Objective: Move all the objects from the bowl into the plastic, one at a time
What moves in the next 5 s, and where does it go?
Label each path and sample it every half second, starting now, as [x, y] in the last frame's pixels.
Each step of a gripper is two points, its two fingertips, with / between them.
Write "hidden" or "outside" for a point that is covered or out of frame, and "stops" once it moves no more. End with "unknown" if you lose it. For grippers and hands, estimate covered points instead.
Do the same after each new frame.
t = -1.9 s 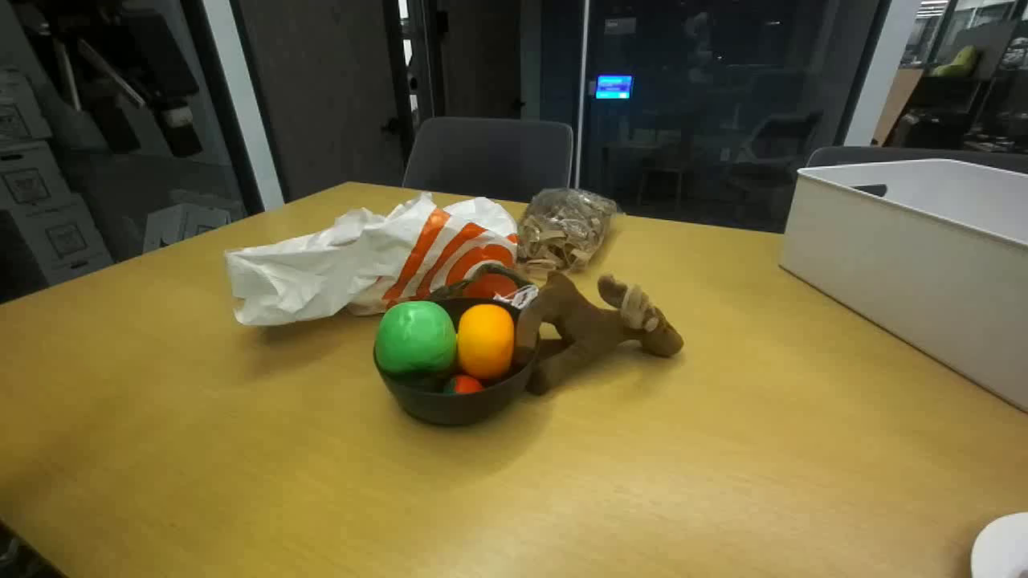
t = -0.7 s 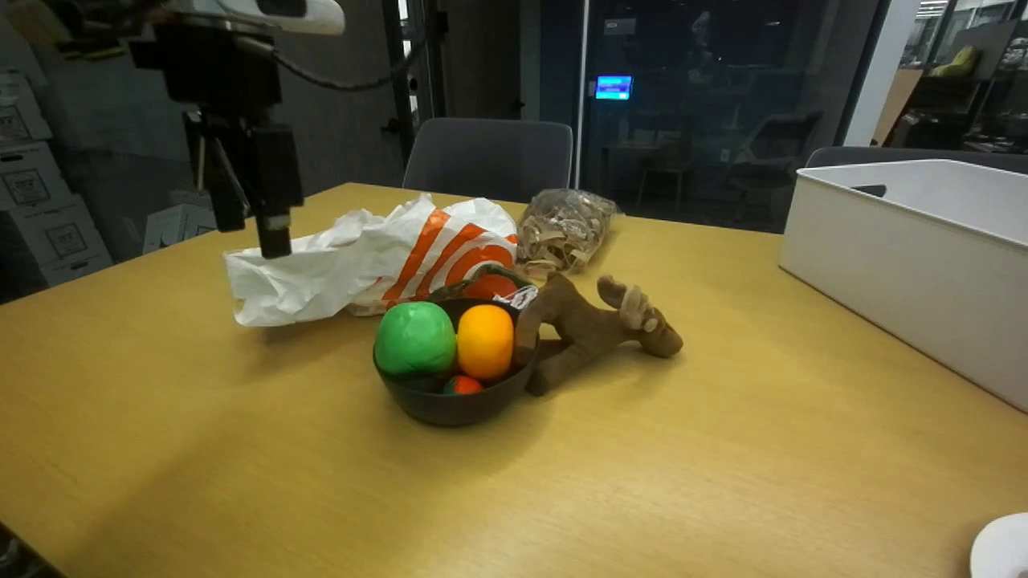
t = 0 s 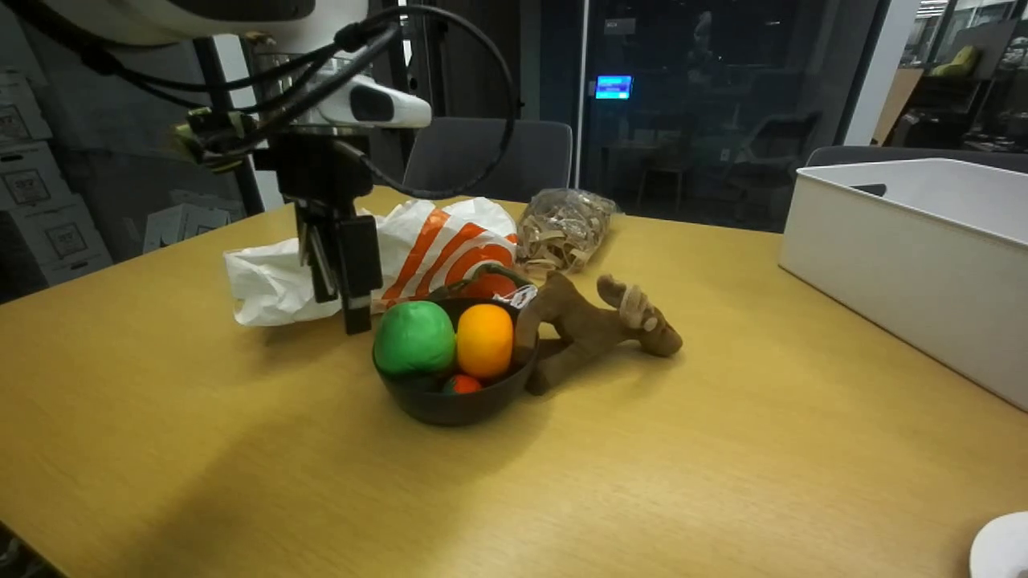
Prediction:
green apple: [414, 340] [414, 340] [416, 340] [448, 339] [464, 339] [465, 338] [468, 337] [471, 335] [444, 308] [392, 259] [340, 210]
orange fruit: [485, 342] [485, 342] [485, 342] [515, 341] [532, 337] [532, 337] [535, 336] stops
red toy strawberry: [463, 390] [463, 390] [463, 390] [493, 389] [506, 384] stops
black bowl: [456, 363] [456, 363] [456, 363] [487, 360] [501, 355] [502, 355] [505, 355] stops
brown plush moose: [594, 328] [594, 328] [594, 328] [620, 325] [633, 321] stops
gripper: [358, 332]/[328, 304] [372, 330]/[352, 309] [390, 358]/[380, 334] [416, 351]/[412, 335] [418, 348]/[417, 341] [428, 336]/[423, 317] [446, 336]/[441, 316] [457, 349]/[452, 331] [468, 308]/[461, 292] [416, 171]/[398, 166] [336, 185]/[308, 176]

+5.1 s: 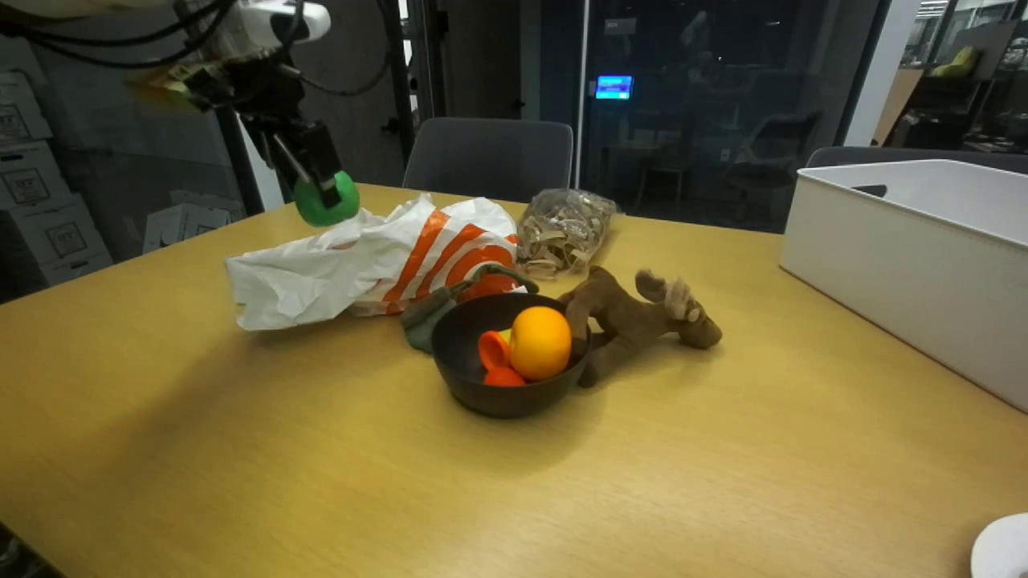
gripper: [333, 204]/[301, 193] [359, 248]/[321, 238] [404, 245]/[369, 244] [416, 248]/[376, 246] [387, 223]/[342, 206] [402, 212]/[362, 186] [430, 290]/[413, 260] [470, 347]/[474, 311] [511, 357]/[522, 322] [533, 358]/[544, 321] [537, 355]/[548, 319]

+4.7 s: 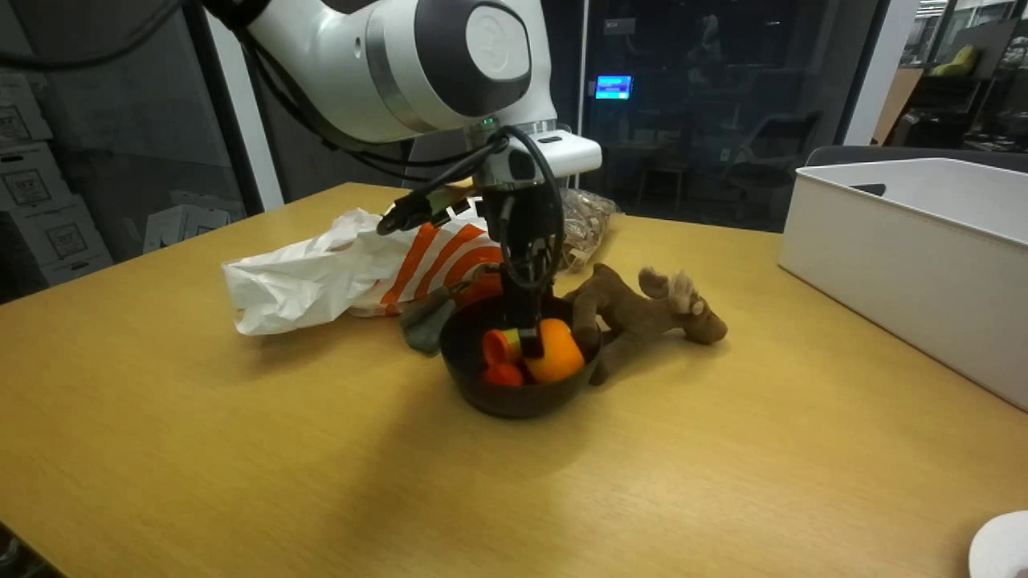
orange fruit: [553, 352] [551, 354] [550, 357] [550, 357] [554, 317] [480, 234] [376, 135] [343, 189] [356, 233] hidden hidden
gripper: [536, 358]/[547, 321] [532, 357]/[544, 323] [526, 370]/[544, 340] [540, 383]/[556, 357] [547, 351]/[561, 326] [509, 209]/[508, 191] [380, 141]/[371, 130] [355, 196]/[330, 180] [371, 253]/[339, 240] [412, 255]/[375, 244] [407, 200]/[366, 171]

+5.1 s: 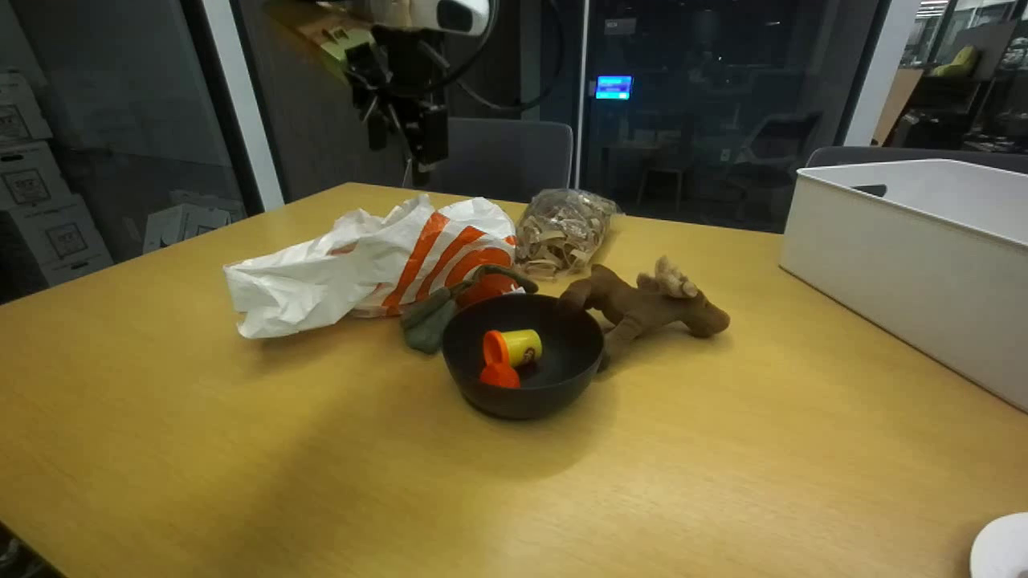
yellow Play-Doh tub with orange lid: [512, 347] [512, 347] [512, 347] [512, 347] [512, 348] [512, 348] [526, 319] [468, 226] [381, 171] [320, 194] hidden
gripper: [422, 185]/[382, 152] [506, 237]/[475, 196] [519, 320]/[505, 277] [520, 360]/[512, 318] [529, 374]/[518, 334] [525, 380]/[518, 353] [538, 361]/[532, 343] [524, 238]/[512, 223] [389, 167]/[373, 159] [352, 235]/[332, 227] [430, 269]/[412, 265]

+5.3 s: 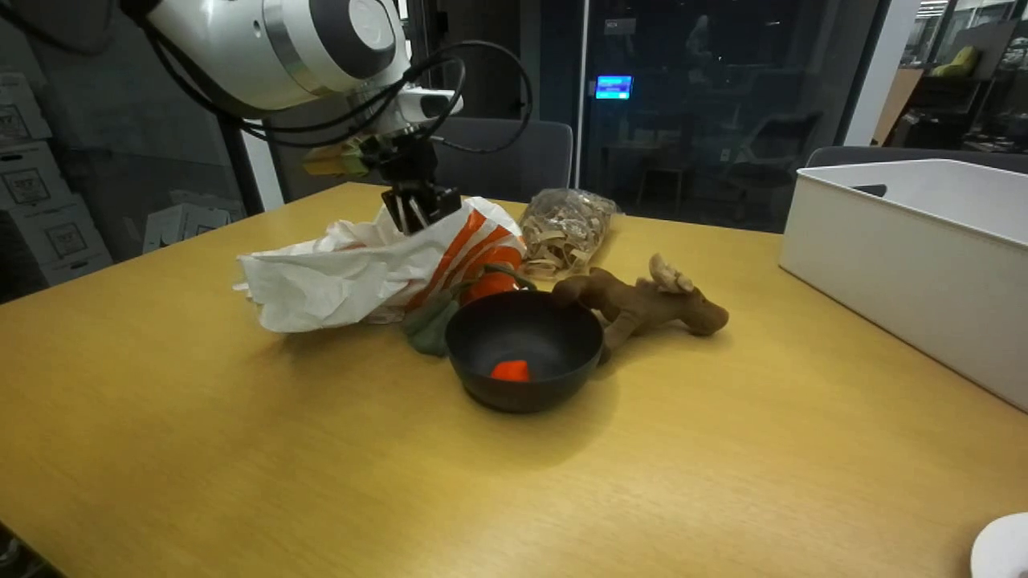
red toy strawberry: [511, 374] [511, 374] [511, 374] [511, 374] [511, 374] [511, 374] [508, 370] [504, 356] [492, 284] [466, 206] hidden
gripper: [452, 263]/[430, 259] [435, 229]/[396, 207] [474, 201]/[437, 163] [489, 281]/[465, 241] [496, 337]/[480, 295] [519, 377]/[506, 335] [521, 395]/[511, 358] [528, 379]/[521, 358] [527, 313]/[517, 296] [453, 191]/[437, 182] [399, 232]/[381, 225]

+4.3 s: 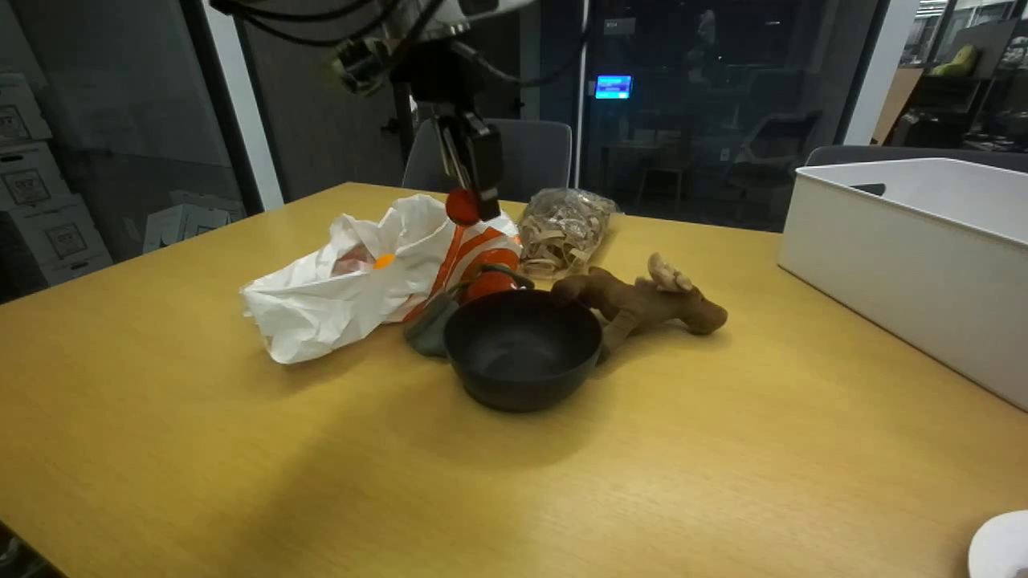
gripper: [491, 218]/[477, 206] [395, 208]/[377, 201] [436, 268]/[418, 263] [451, 276]/[430, 268] [438, 251]/[404, 232] [383, 207]/[344, 184] [381, 229]/[343, 212] [402, 244]/[371, 228] [416, 250]/[396, 239] [408, 248]/[404, 246] [385, 243]/[384, 243]

